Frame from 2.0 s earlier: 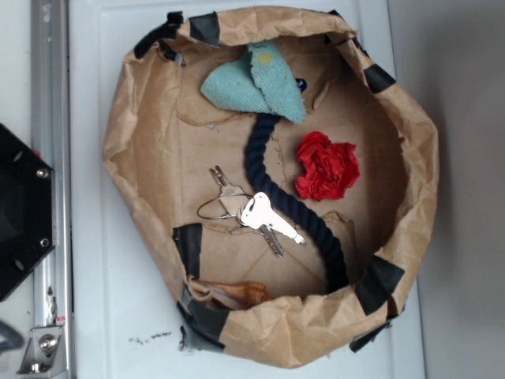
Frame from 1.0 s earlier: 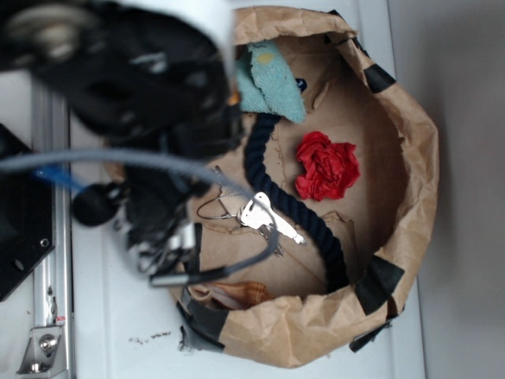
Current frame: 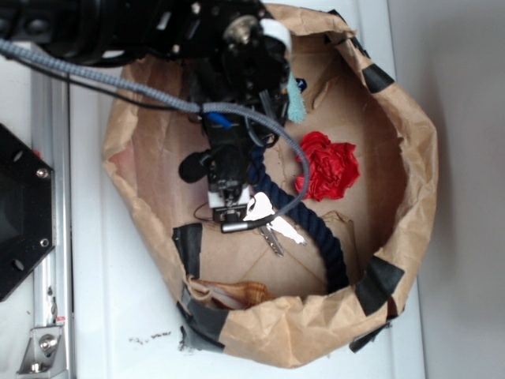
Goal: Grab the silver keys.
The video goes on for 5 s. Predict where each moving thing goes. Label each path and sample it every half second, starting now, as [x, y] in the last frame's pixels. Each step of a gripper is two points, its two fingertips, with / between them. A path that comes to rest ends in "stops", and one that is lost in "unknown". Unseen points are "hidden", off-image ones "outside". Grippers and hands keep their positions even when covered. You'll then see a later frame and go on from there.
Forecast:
silver keys: [251, 212] [248, 201] [245, 197] stops
black gripper: [227, 107]/[230, 204] [210, 125]/[204, 221] [199, 128]/[188, 221] [205, 117]/[186, 211] [215, 101]/[197, 192] [215, 98]/[195, 194] [219, 103]/[195, 201] [233, 111]/[203, 215] [247, 129]/[213, 230] [263, 141]/[223, 239] [259, 133]/[215, 229]

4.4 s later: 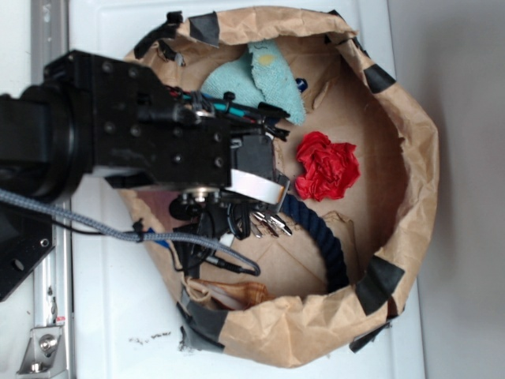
silver keys: [245, 197] [245, 197] [244, 197] [244, 197] [244, 197] [260, 196] [283, 191] [296, 189] [298, 190] [298, 191] [284, 186]
dark blue rope: [289, 194] [289, 194] [289, 194] [289, 194] [289, 194] [295, 190] [308, 186] [316, 184] [318, 184] [319, 184] [313, 185]
crumpled red paper: [326, 167] [326, 167] [326, 167] [326, 167] [326, 167] [328, 165] [336, 159] [343, 154] [345, 153] [345, 152] [340, 157]
teal cloth: [256, 84] [256, 84] [257, 84] [258, 84] [257, 84] [263, 83] [264, 79] [267, 77] [265, 78] stops
black gripper: [264, 142]/[225, 241] [260, 135]/[217, 231] [255, 127]/[209, 221] [255, 122]/[207, 212] [260, 122]/[211, 210] [271, 116]/[228, 203] [294, 114]/[250, 198] [306, 123]/[265, 194] [302, 134]/[274, 185] [300, 139]/[278, 179] [279, 136]/[261, 169]

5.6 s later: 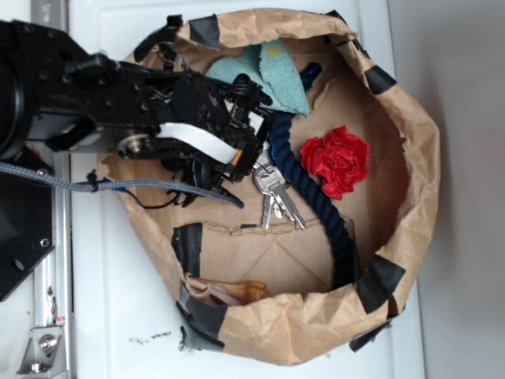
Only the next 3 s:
black gripper: [258, 133]/[245, 158] [245, 135]/[233, 158] [206, 137]/[196, 163] [230, 129]/[226, 151] [239, 142]/[235, 164] [248, 156]/[243, 178] [254, 163]/[249, 186]

